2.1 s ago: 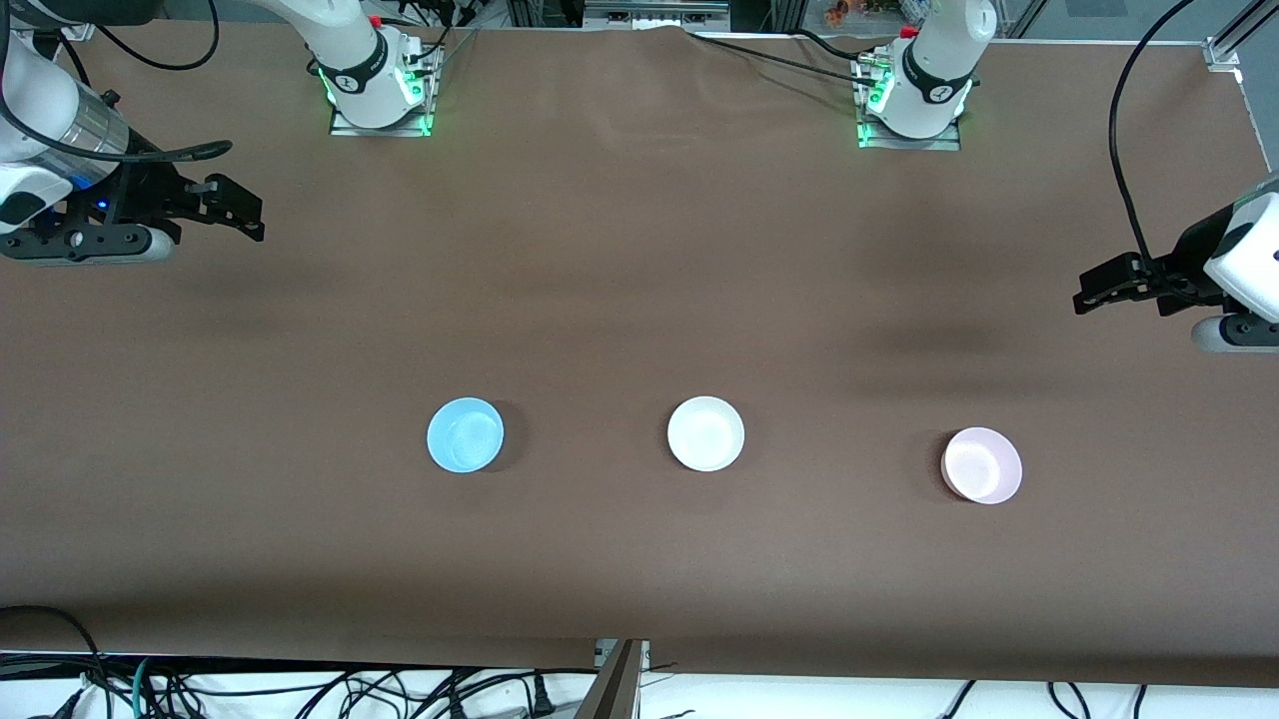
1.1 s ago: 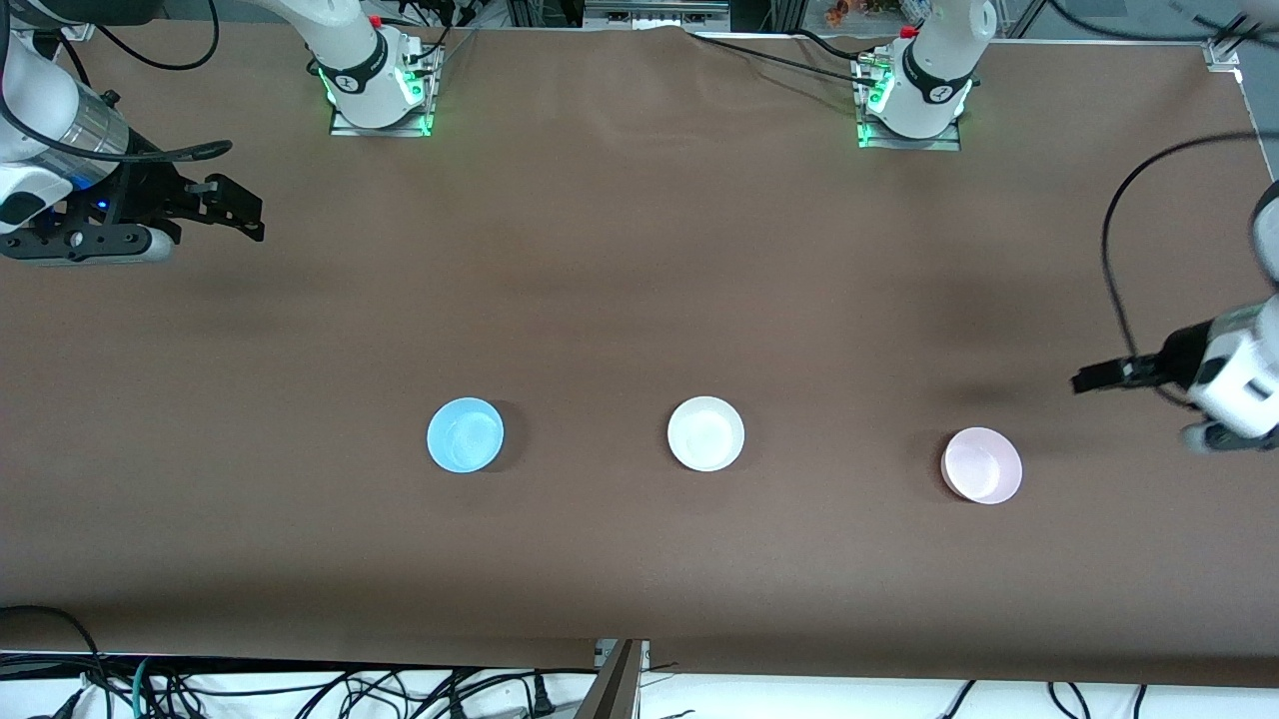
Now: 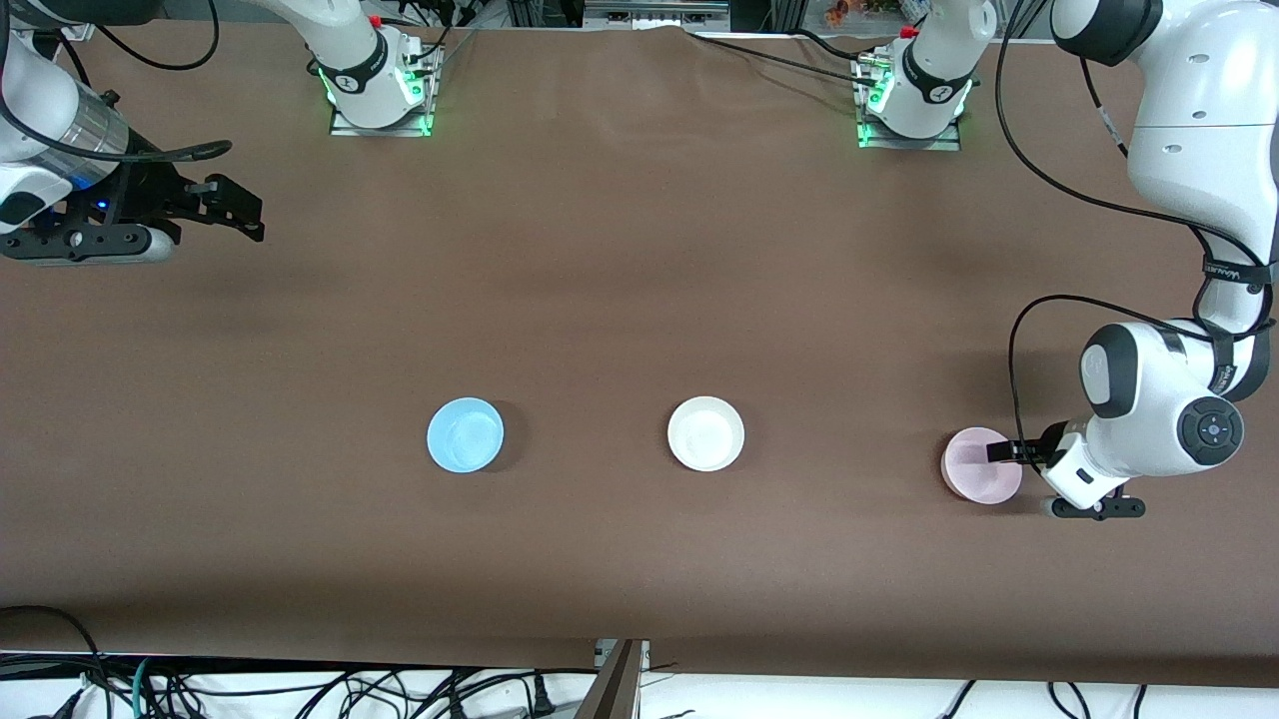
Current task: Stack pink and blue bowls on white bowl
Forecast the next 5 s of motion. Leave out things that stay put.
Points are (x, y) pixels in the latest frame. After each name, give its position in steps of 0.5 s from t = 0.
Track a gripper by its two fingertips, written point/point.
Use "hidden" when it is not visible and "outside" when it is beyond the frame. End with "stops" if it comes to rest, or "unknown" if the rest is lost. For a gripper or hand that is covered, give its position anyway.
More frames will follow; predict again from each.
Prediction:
pink bowl: (981, 465) (981, 465) (981, 465) (981, 465) (979, 457) (937, 455) (822, 429) (762, 416) (744, 422) (731, 430) (721, 436)
robot's left gripper: (991, 456)/(1044, 455) (994, 456)/(1045, 456) (1002, 456)/(1027, 456) (1008, 457)/(1020, 457) (1011, 459)/(1013, 458) (971, 445)/(973, 445) (851, 409)/(852, 409) (776, 386)/(777, 385) (770, 392)/(771, 391) (748, 400)/(749, 398) (736, 405)/(737, 404)
robot's right gripper: (182, 238)/(258, 235) (182, 238)/(258, 235) (182, 239)/(258, 236) (181, 248)/(258, 245) (186, 254)/(263, 250) (195, 252)/(272, 248) (191, 255)/(268, 250) (192, 259)/(269, 255) (268, 330)/(338, 326) (336, 364)/(398, 361) (387, 431)/(444, 431)

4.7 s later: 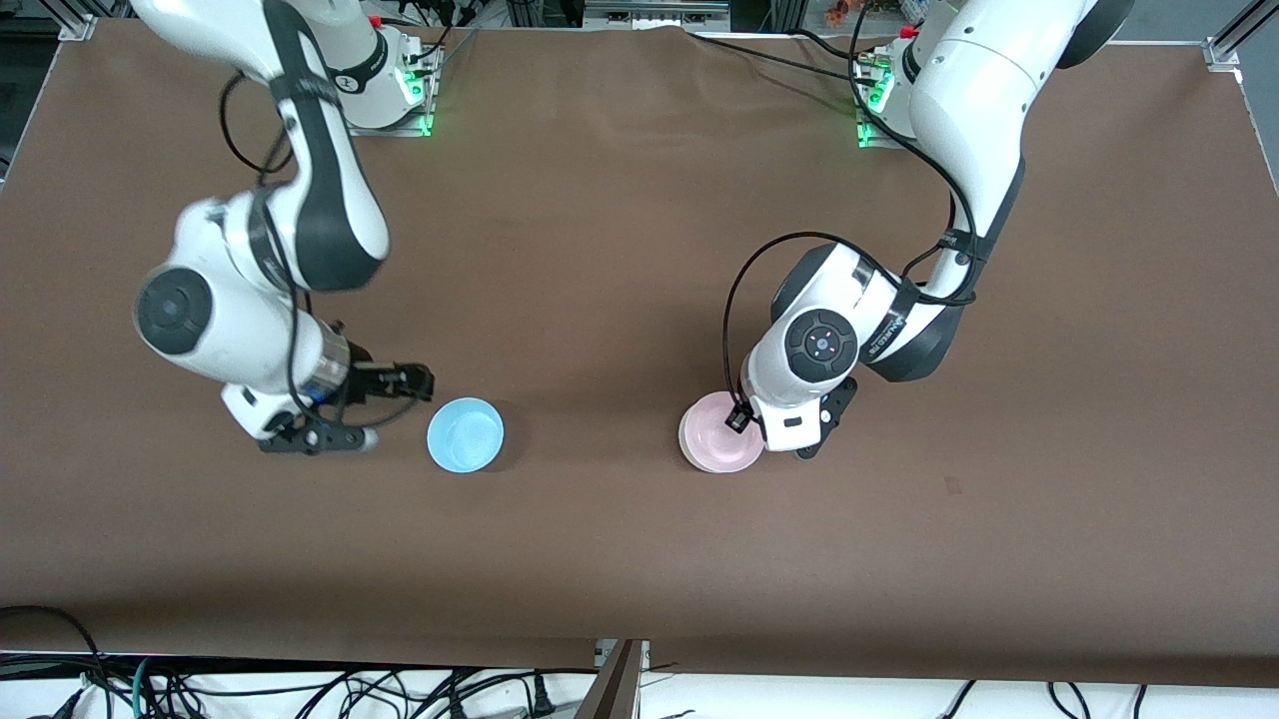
blue bowl: (466, 435) (466, 435) (466, 435) (470, 440) (477, 438) (494, 434) (567, 439) (652, 449) (713, 454) (728, 452) (729, 449)
robot's left gripper: (743, 401)/(744, 400) (734, 408)/(735, 407) (739, 425)/(741, 420) (746, 451)/(766, 416) (751, 454)/(778, 417) (758, 456)/(784, 418) (780, 428)/(812, 386) (976, 403)/(1027, 385) (1066, 363)/(1130, 364) (1039, 342)/(1105, 345) (1061, 323)/(1133, 322)
robot's right gripper: (365, 398)/(426, 396) (393, 437)/(449, 438) (415, 444)/(449, 446) (434, 442)/(436, 443) (439, 434)/(440, 434) (447, 429)/(448, 430) (505, 423)/(506, 423) (625, 430)/(626, 431) (693, 436)/(694, 436) (711, 425)/(711, 425) (705, 429)/(706, 430)

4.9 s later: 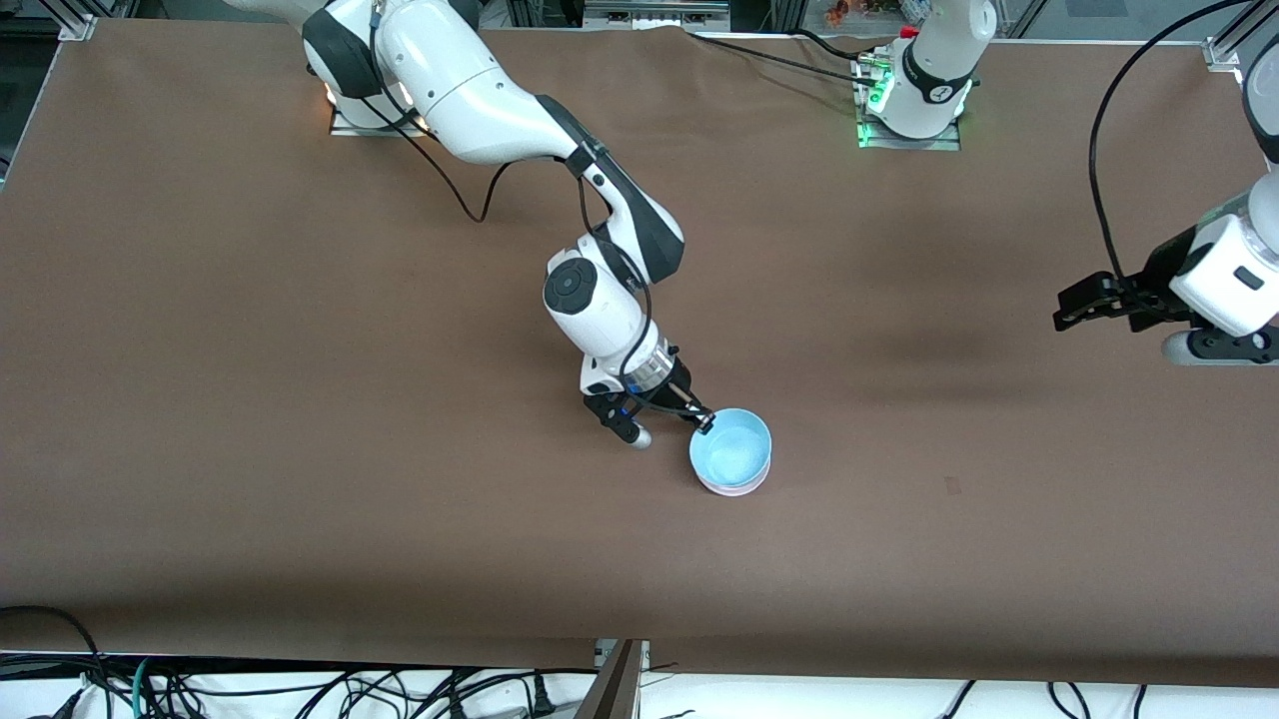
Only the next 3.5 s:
robot's left gripper: (1058, 323)/(1125, 323) (1058, 323)/(1131, 323) (1058, 323)/(1131, 323) (1058, 323)/(1131, 323) (1058, 323)/(1131, 323) (1058, 323)/(1131, 323) (1063, 327)/(1139, 330) (1074, 332)/(1152, 336)
robot's right gripper: (706, 428)/(706, 429) (702, 430)/(703, 431) (700, 431)/(701, 432) (698, 431)/(699, 432) (688, 424)/(706, 435) (656, 414)/(700, 440) (489, 389)/(546, 411) (323, 312)/(390, 323)

